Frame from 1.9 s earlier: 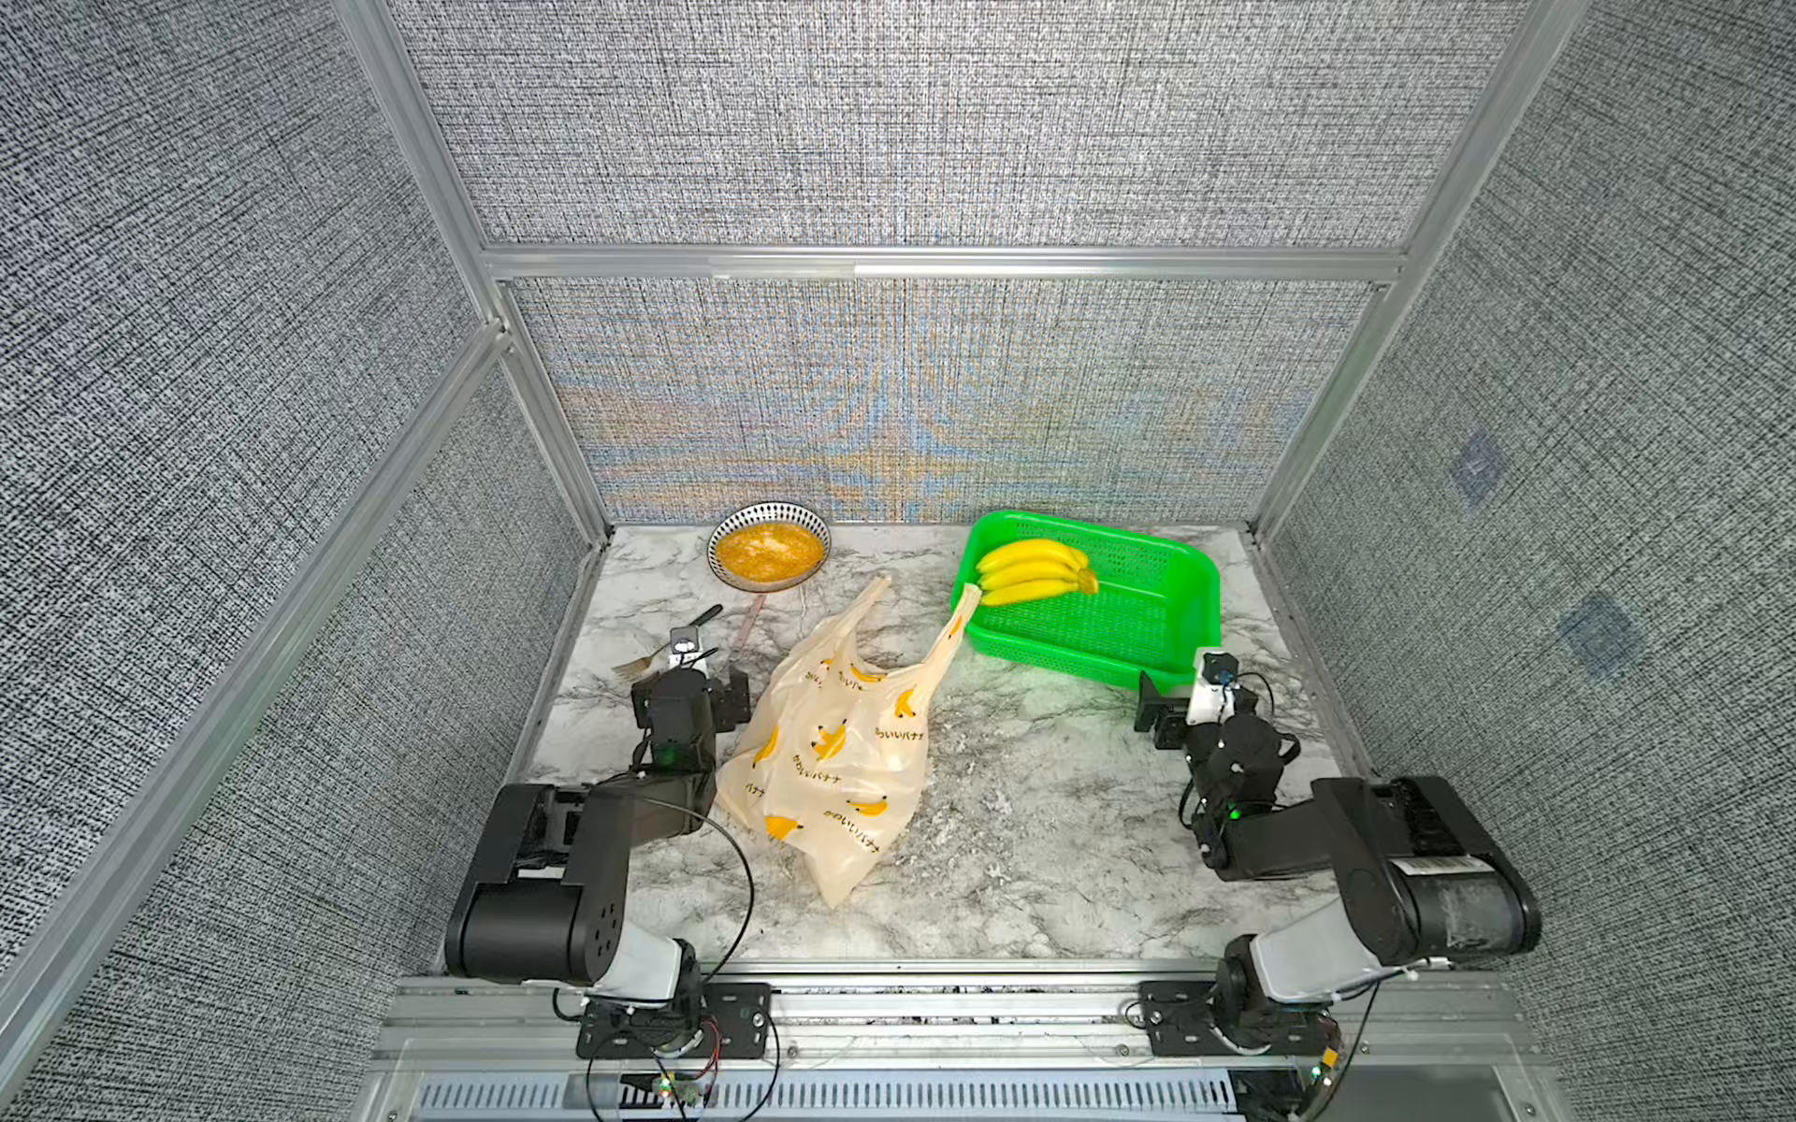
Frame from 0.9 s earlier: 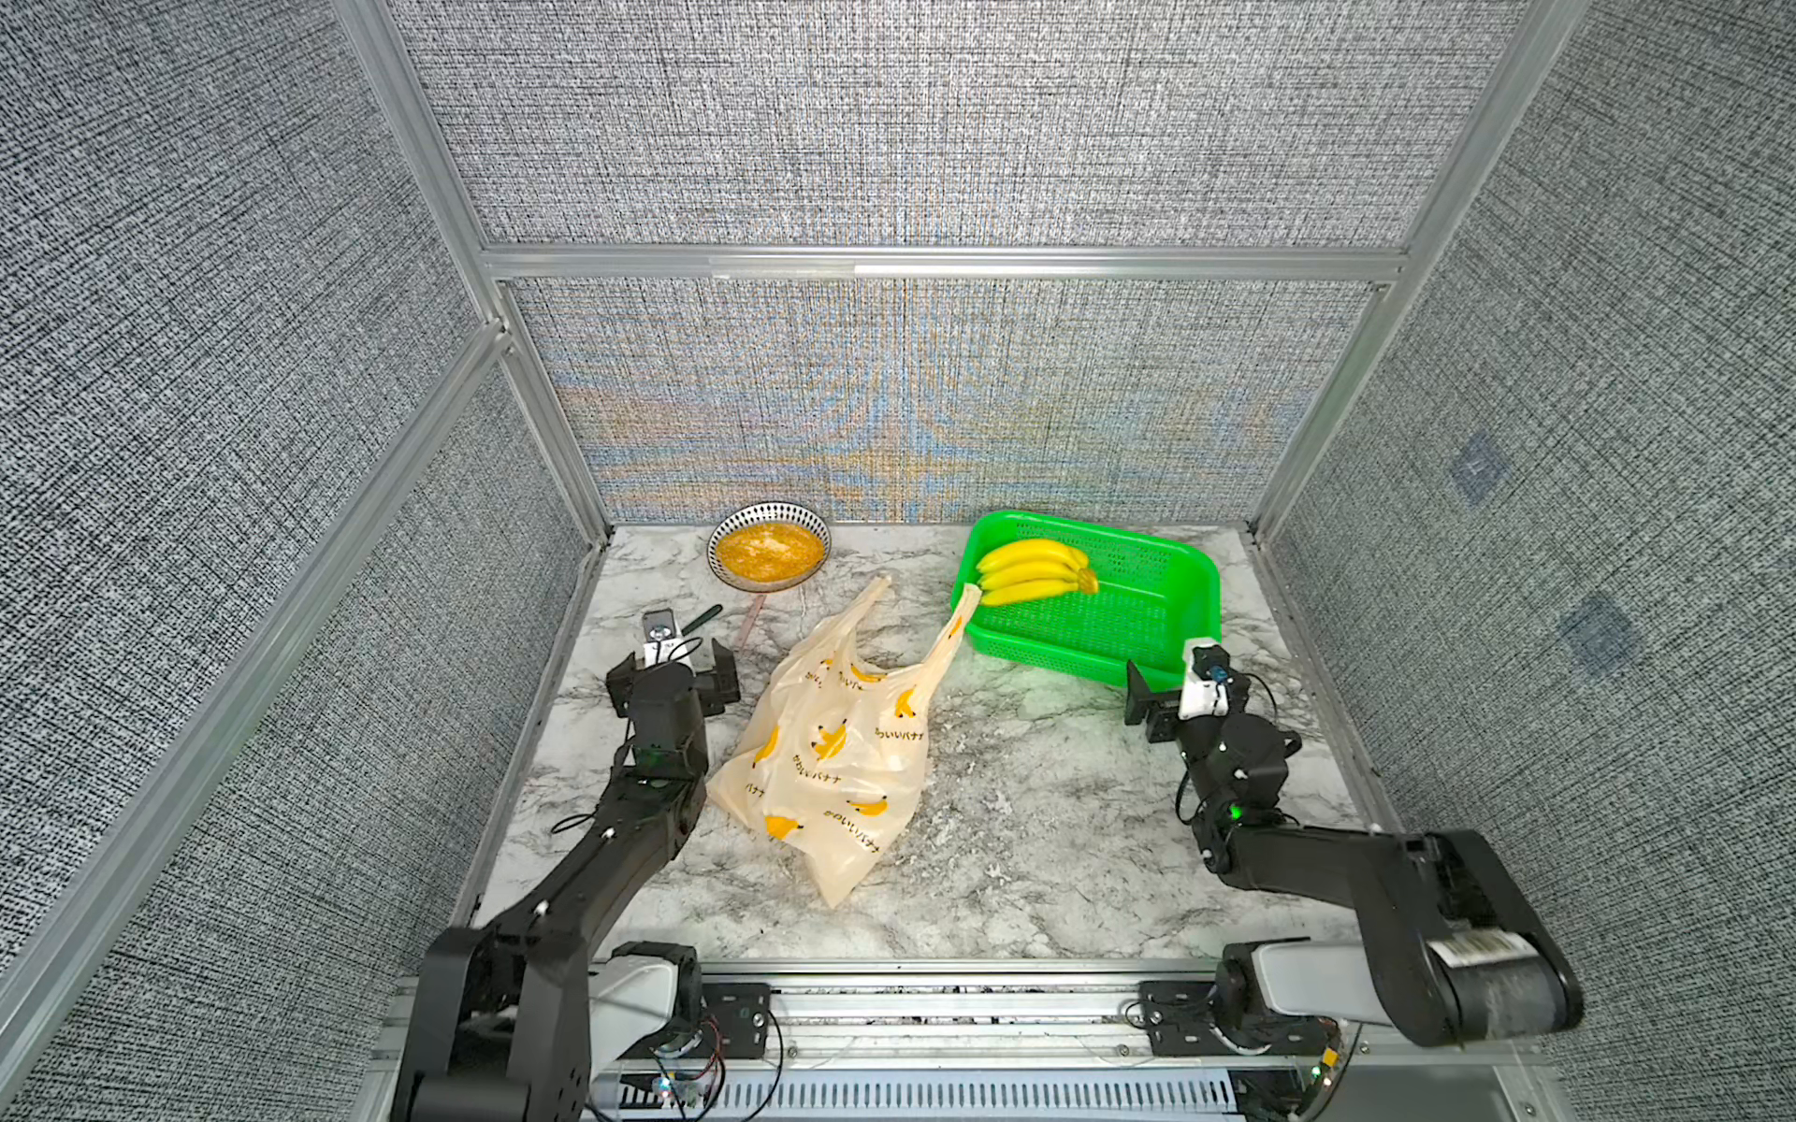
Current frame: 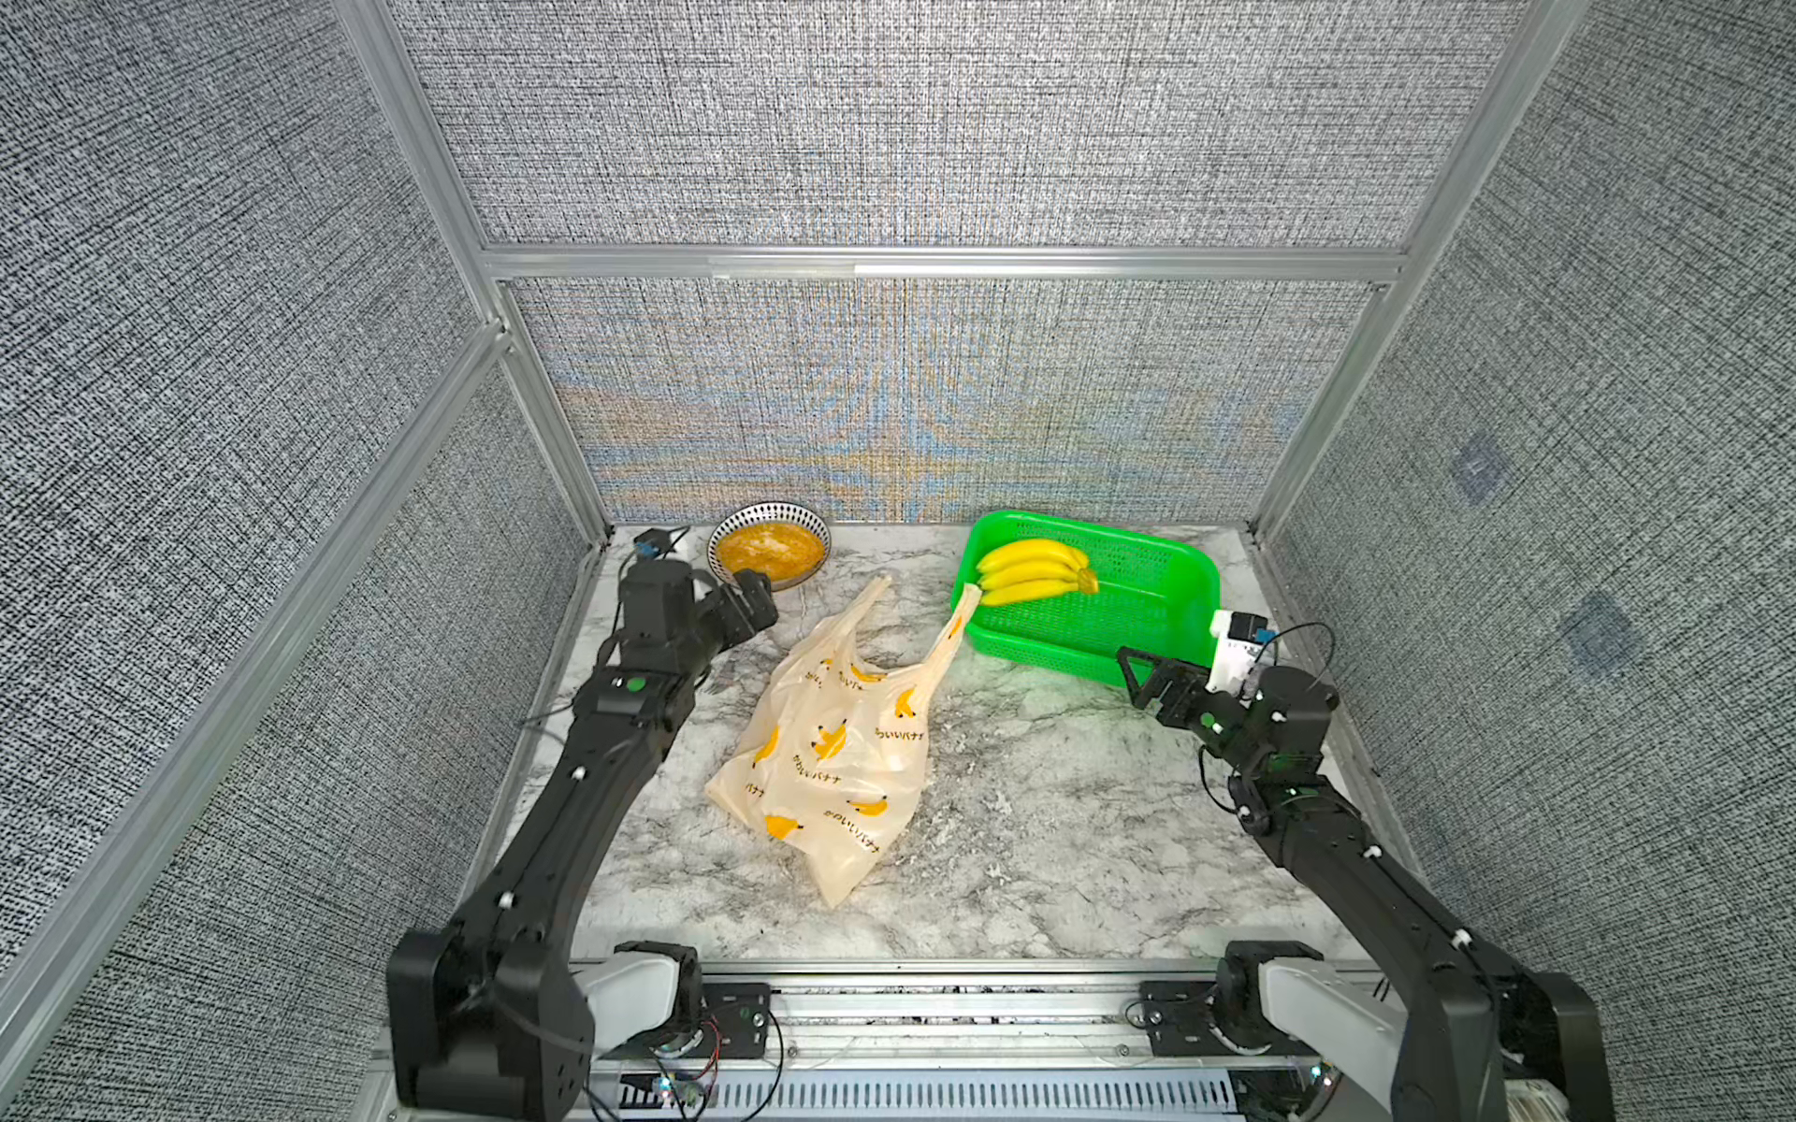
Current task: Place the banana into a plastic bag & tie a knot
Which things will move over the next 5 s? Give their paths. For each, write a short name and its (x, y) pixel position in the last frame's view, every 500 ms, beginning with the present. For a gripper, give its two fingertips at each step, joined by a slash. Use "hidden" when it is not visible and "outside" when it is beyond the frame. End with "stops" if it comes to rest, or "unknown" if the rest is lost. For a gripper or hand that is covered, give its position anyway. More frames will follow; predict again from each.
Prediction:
banana-print plastic bag: (836, 746) (836, 746) (836, 746) (839, 732) (839, 687) (858, 696) (817, 670) (817, 683) (819, 696) (822, 700) (846, 695)
robot's left gripper: (704, 610)/(766, 580) (829, 593)/(886, 598) (850, 606)/(891, 616) (875, 597)/(877, 598) (867, 494)/(869, 494) (869, 522)/(871, 523) (857, 484)/(859, 485) (857, 521)/(858, 522) (866, 539)/(868, 540) (869, 546)/(870, 547) (854, 559)/(855, 560)
robot's right gripper: (1119, 650)/(1164, 661) (1109, 676)/(1134, 688) (1105, 683)/(1129, 692) (1101, 689)/(1126, 701) (1092, 631)/(1116, 633) (1056, 525)/(1082, 512) (906, 558)/(930, 532) (881, 627)/(903, 603) (873, 635)/(888, 611) (836, 635)/(850, 615) (933, 601)/(934, 601)

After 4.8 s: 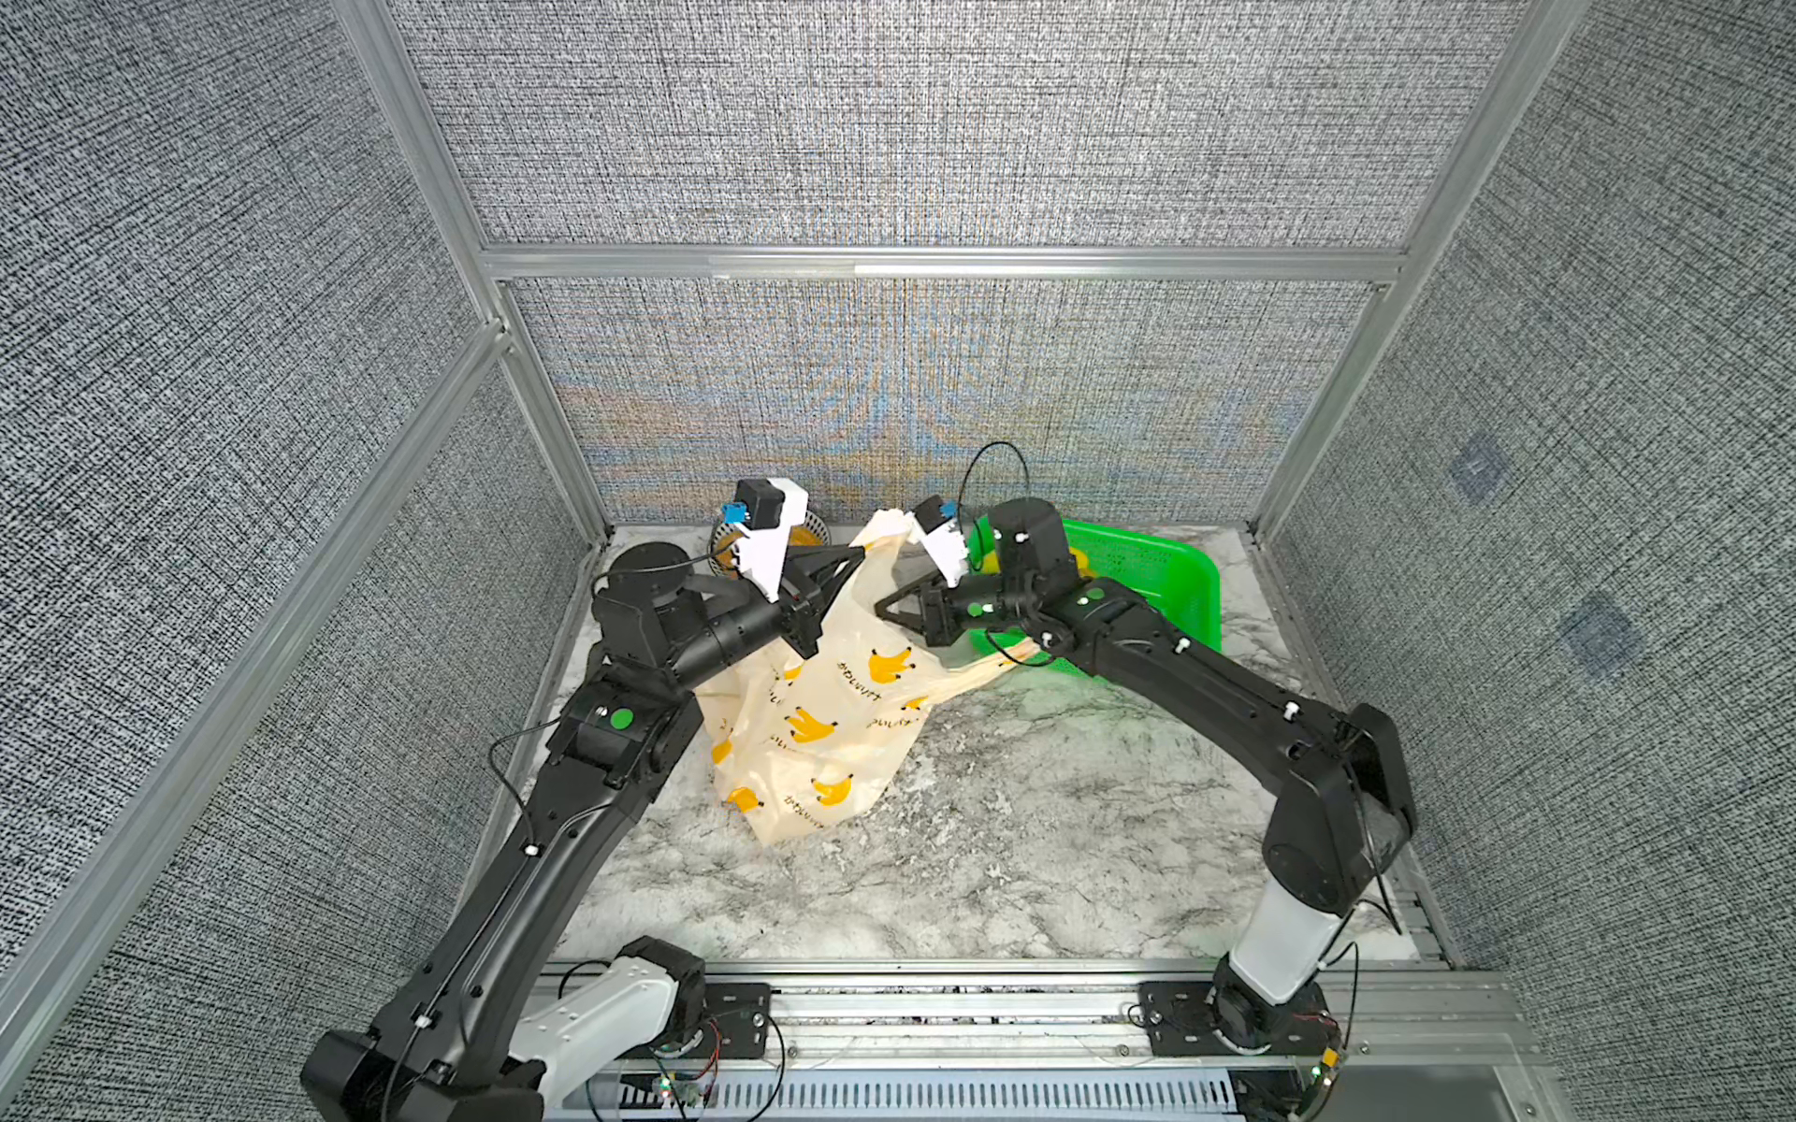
banana-print plastic bag: (825, 698) (878, 690) (860, 698) (831, 715) (822, 720) (815, 727) (810, 733) stops
yellow banana bunch: (1036, 572) (1036, 572) (1036, 572) (1036, 572) (1036, 572) (1036, 572) (1036, 572) (1031, 564) (1048, 553) (1002, 668) (960, 663)
robot's left gripper: (860, 549)/(861, 550) (865, 560)/(866, 561) (883, 551)/(884, 552) (887, 551)/(888, 552) (890, 560)/(891, 561) (899, 568)/(900, 568) (905, 588)/(906, 588) (914, 588)/(915, 588) (906, 589)/(908, 590) stops
robot's right gripper: (876, 608)/(877, 607) (945, 603)/(956, 601) (944, 629)/(957, 623) (871, 706)/(875, 699) (969, 625)/(981, 611) (1074, 558)/(1115, 565) (1070, 576)/(1110, 575) (1070, 571)/(1086, 570) (1105, 565)/(1112, 565) (1057, 679)/(1063, 678) (1009, 676)/(1016, 676)

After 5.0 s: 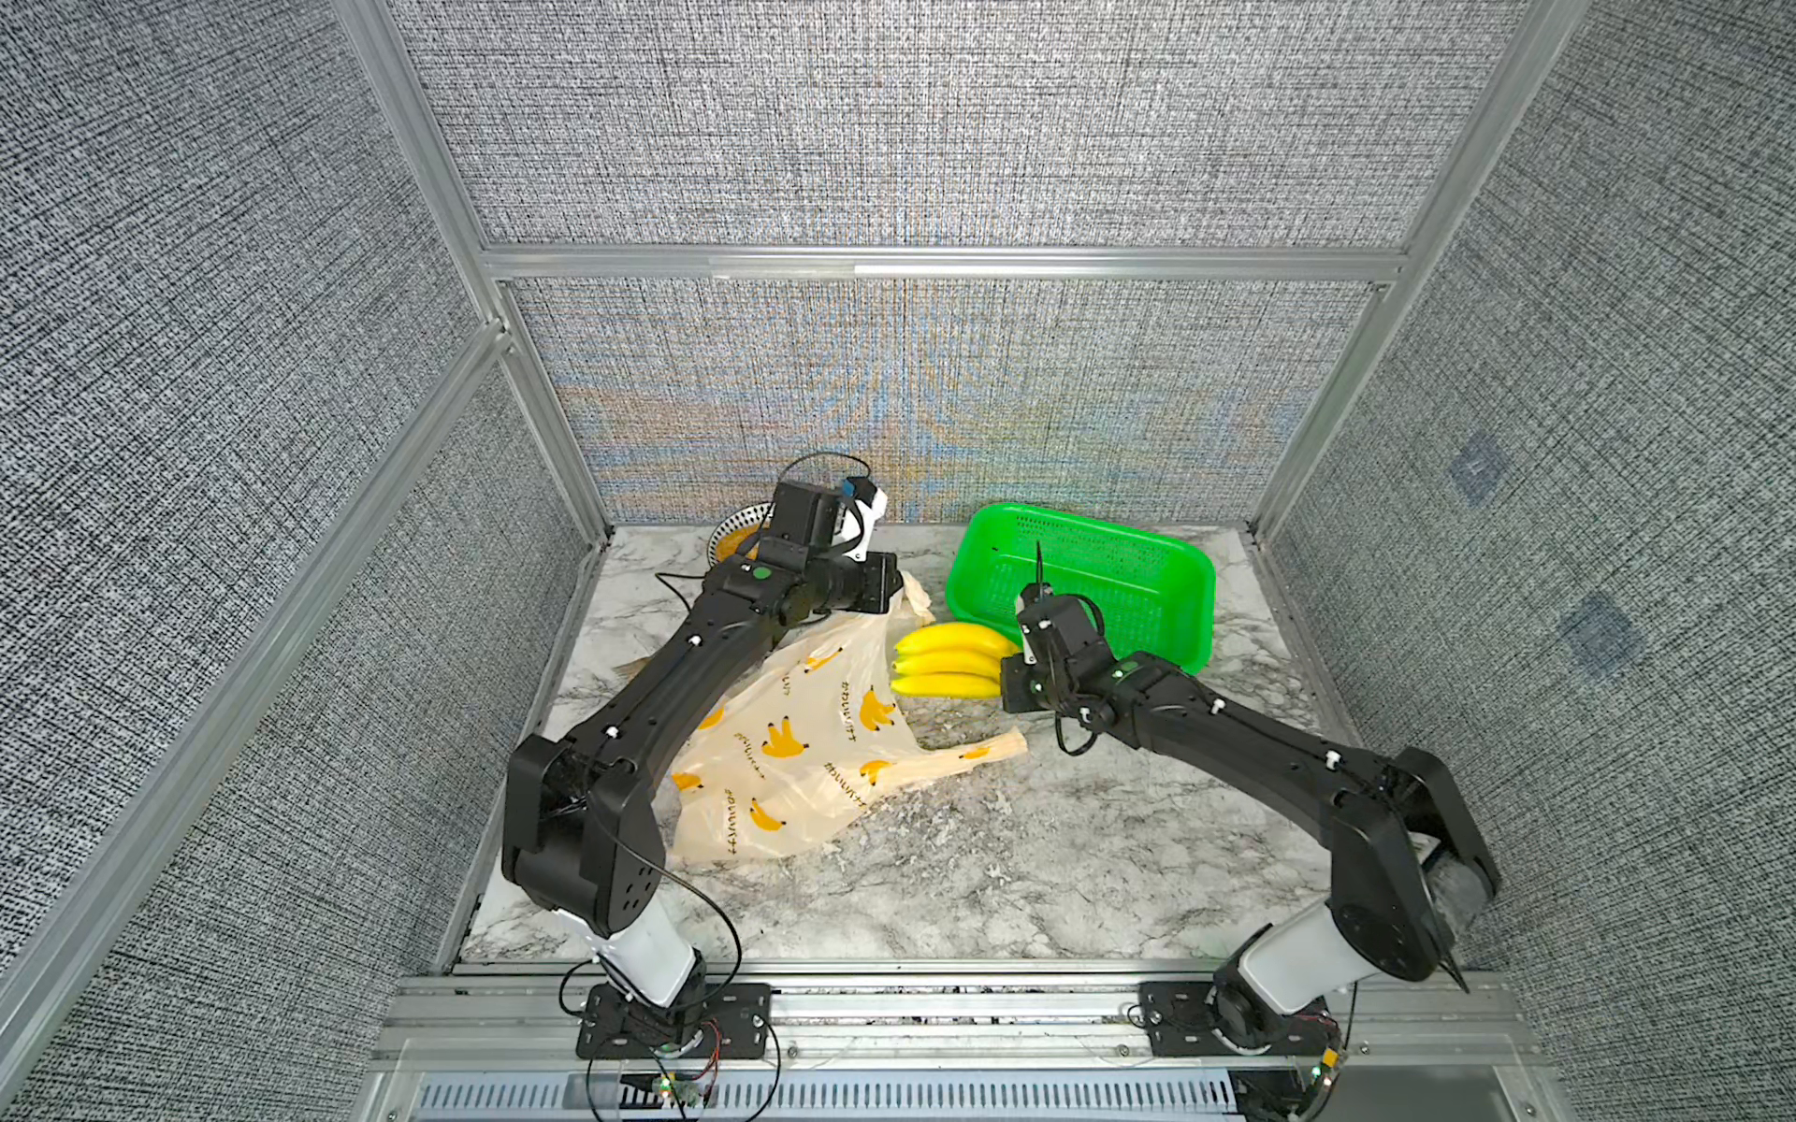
banana-print plastic bag: (803, 735) (803, 735) (810, 734) (817, 732) (832, 724) (836, 724) (836, 724) (834, 726) (882, 709) (972, 677) (988, 697)
yellow banana bunch: (957, 662) (946, 656) (920, 670) hidden hidden hidden hidden hidden hidden hidden hidden
robot's left gripper: (901, 580)/(902, 580) (905, 581)/(906, 581) (912, 579)/(913, 579) (936, 569)/(938, 570) (925, 556)/(927, 556) (916, 551)/(917, 551) (918, 557)/(918, 557) (924, 565)/(925, 565) (922, 559)/(924, 559) (858, 501)/(910, 502) (845, 498)/(916, 534)
robot's right gripper: (1008, 675)/(1016, 674) (998, 669)/(1005, 668) (955, 698)/(963, 695) (919, 692)/(925, 686) (910, 671)/(937, 637) (1048, 705)/(1086, 706) (1054, 734)/(1066, 738) (1043, 713)/(1047, 714) (1053, 667)/(1053, 667) (1070, 485)/(1071, 485) (1050, 535)/(1051, 535)

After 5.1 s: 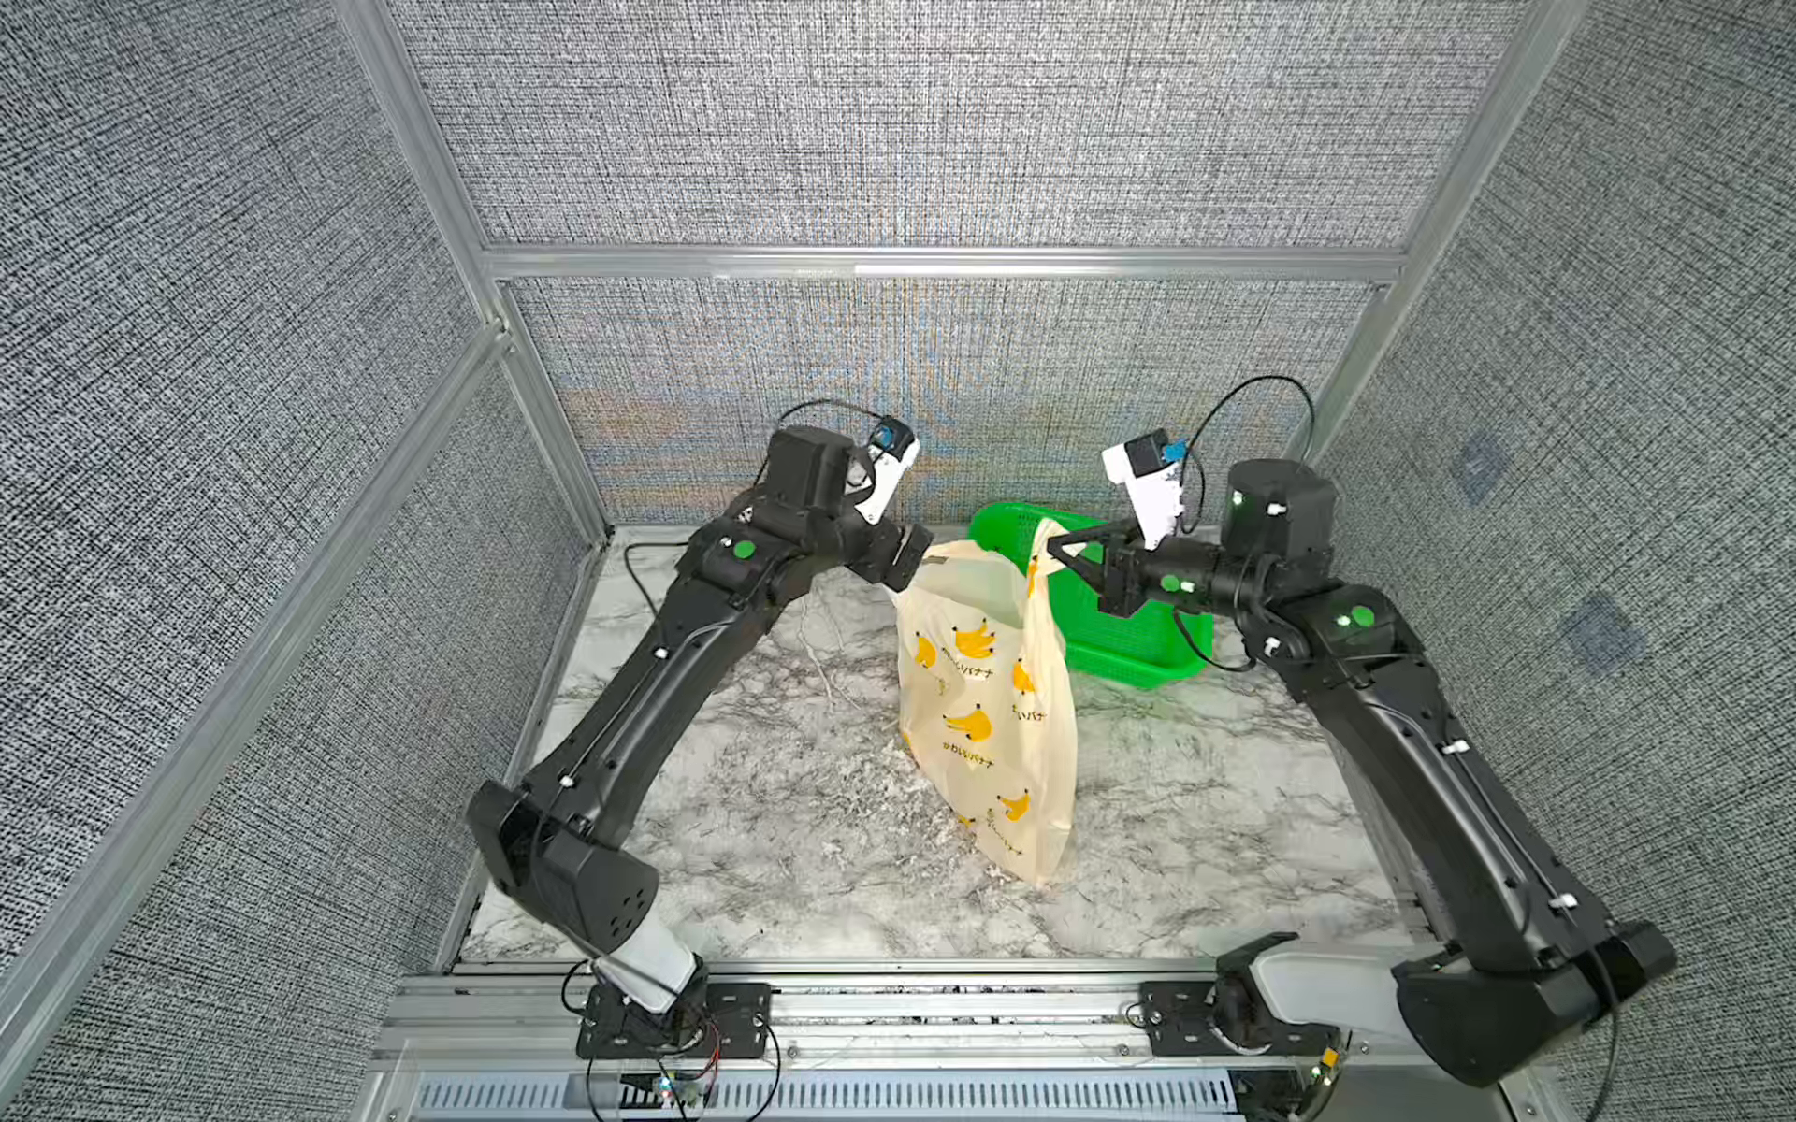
banana-print plastic bag: (988, 704) (994, 713) (997, 715) (1000, 716) (1002, 718) (1007, 711) (1006, 697) (975, 663) stops
robot's left gripper: (859, 495)/(926, 537) (898, 525)/(947, 571) (937, 545)/(972, 588) (952, 535)/(979, 575) (969, 531)/(992, 565) (957, 535)/(975, 563) (937, 465)/(939, 466) (841, 492)/(844, 492) (828, 496)/(830, 496) (831, 502)/(833, 502) (820, 497)/(848, 498)
robot's right gripper: (1050, 542)/(1050, 542) (1049, 559)/(1049, 559) (1050, 564)/(1050, 564) (1054, 569)/(1054, 568) (1059, 575)/(1059, 575) (1066, 580)/(1066, 580) (1094, 534)/(1094, 534) (1094, 513)/(1094, 513) (1079, 576)/(1125, 529) (1054, 588)/(1086, 547) (1051, 543)/(1051, 542)

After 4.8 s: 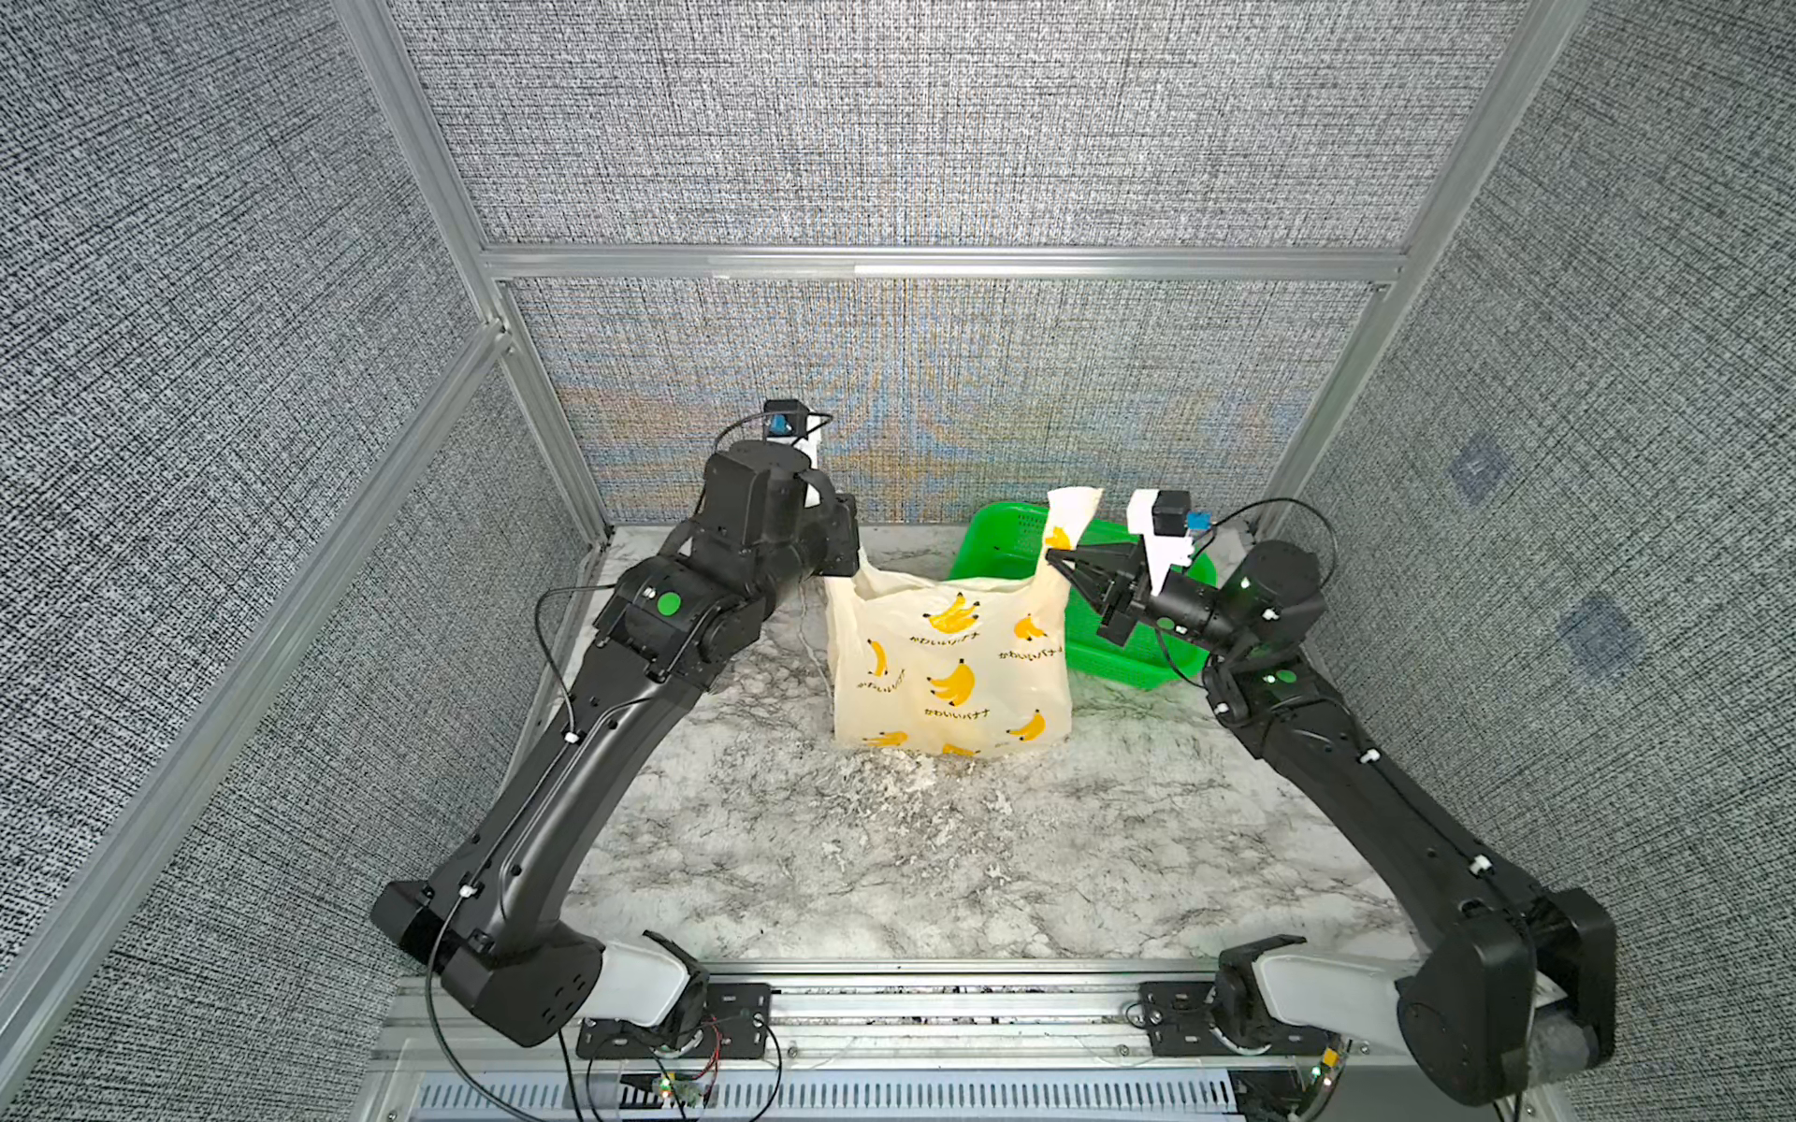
banana-print plastic bag: (954, 656) (973, 666) (984, 672) (984, 672) (978, 664) (982, 664) (986, 668) (991, 667) stops
robot's left gripper: (835, 504)/(837, 504) (768, 509)/(849, 522) (794, 551)/(839, 594) (858, 596)/(880, 654) (862, 568)/(886, 624) (873, 541)/(887, 594) (903, 552)/(904, 553) (868, 536)/(912, 553) (812, 557)/(864, 599) (876, 480)/(883, 544) (933, 505)/(917, 560)
robot's right gripper: (1047, 552)/(1048, 551) (1070, 532)/(1071, 531) (1077, 539)/(1077, 539) (1074, 537)/(1074, 536) (1077, 532)/(1078, 531) (1078, 532)/(1078, 532) (1073, 541)/(1073, 540) (1075, 522)/(1076, 522) (1078, 529)/(1079, 529) stops

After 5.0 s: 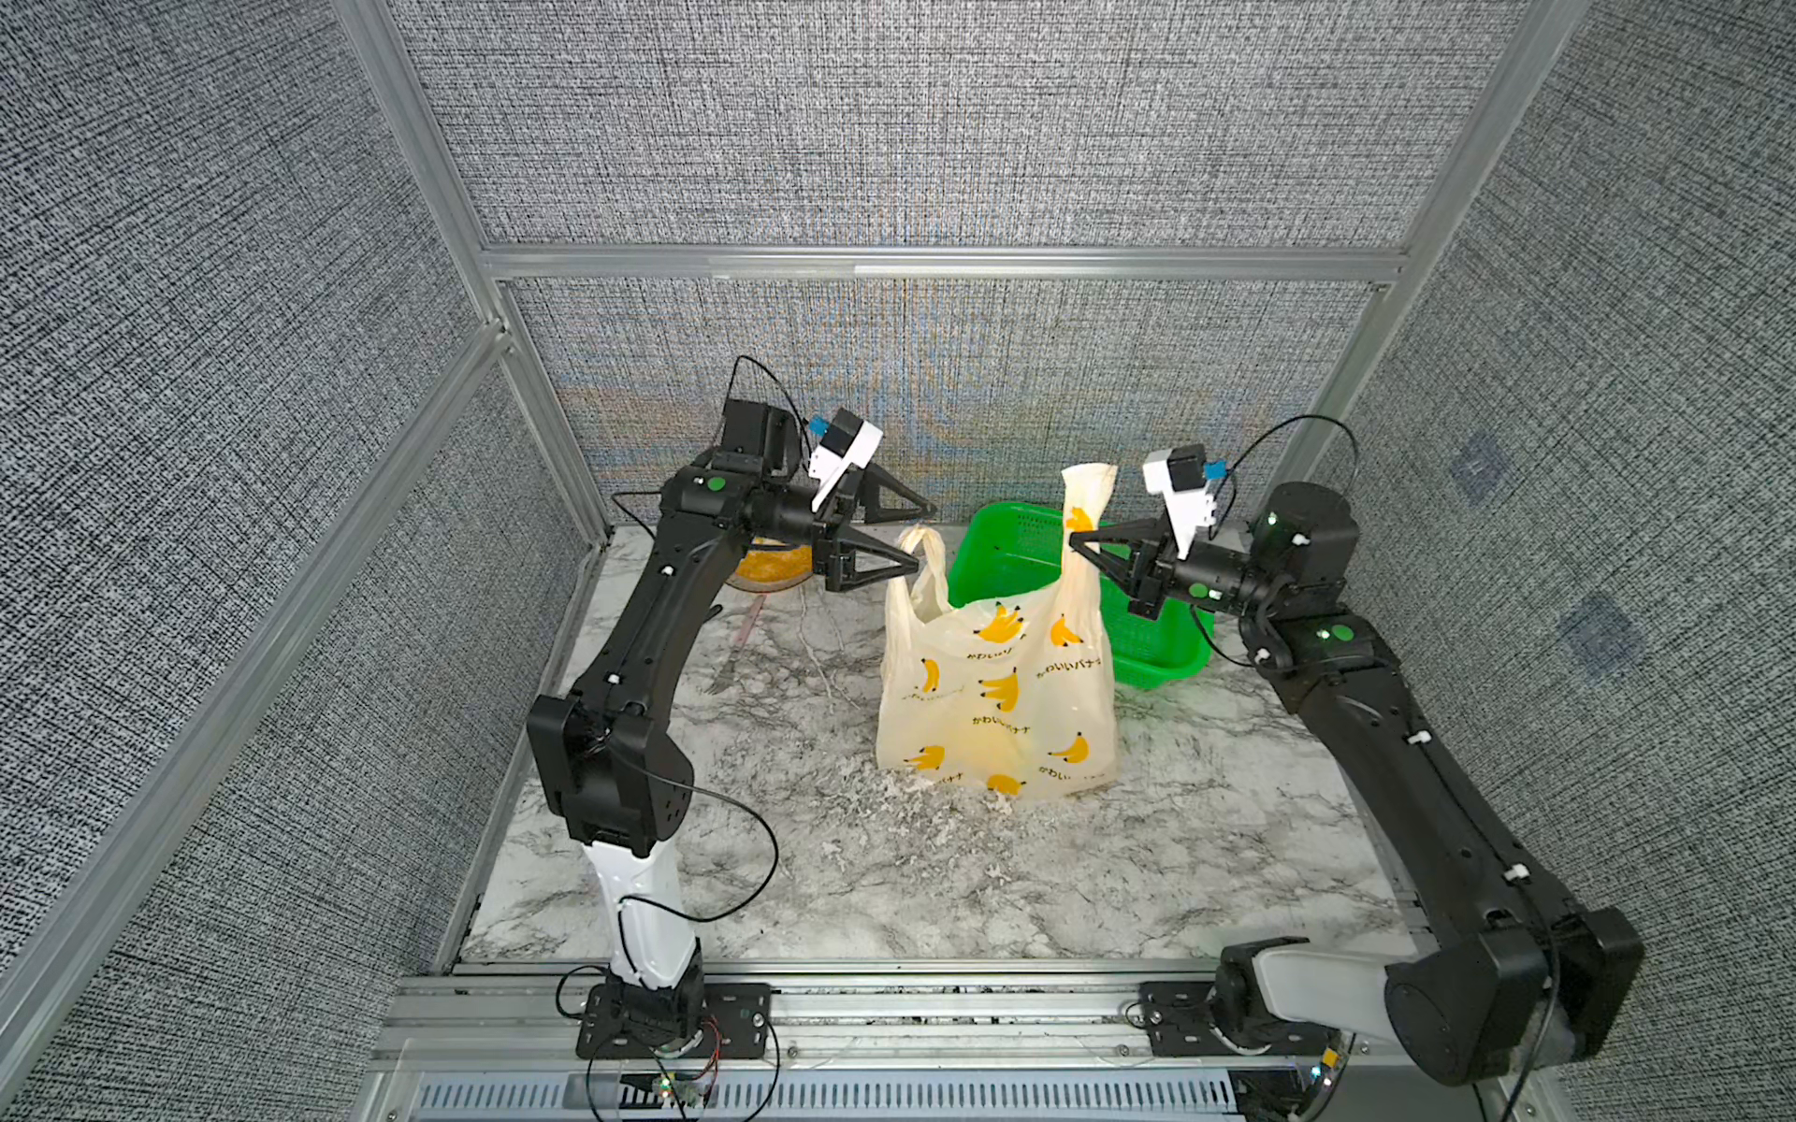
banana-print plastic bag: (999, 676) (999, 678) (999, 684) (990, 682) (982, 683) (971, 666) (937, 645) (931, 698) stops
robot's left gripper: (933, 510)/(917, 564) (948, 547)/(930, 595) (962, 573)/(961, 575) (920, 552)/(920, 553) (896, 561)/(897, 562) (871, 507)/(872, 507) (874, 478)/(876, 478) (807, 534)/(883, 545) (744, 548)/(808, 579) (811, 550)/(835, 599) (883, 552)/(891, 604)
robot's right gripper: (1071, 537)/(1071, 536) (1067, 539)/(1067, 538) (1063, 546)/(1063, 545) (1054, 554)/(1054, 553) (1043, 560)/(1043, 559) (1042, 563)/(1042, 562) (1070, 539)/(1070, 539) (1029, 561)/(1030, 561) (1014, 565)/(1015, 564) stops

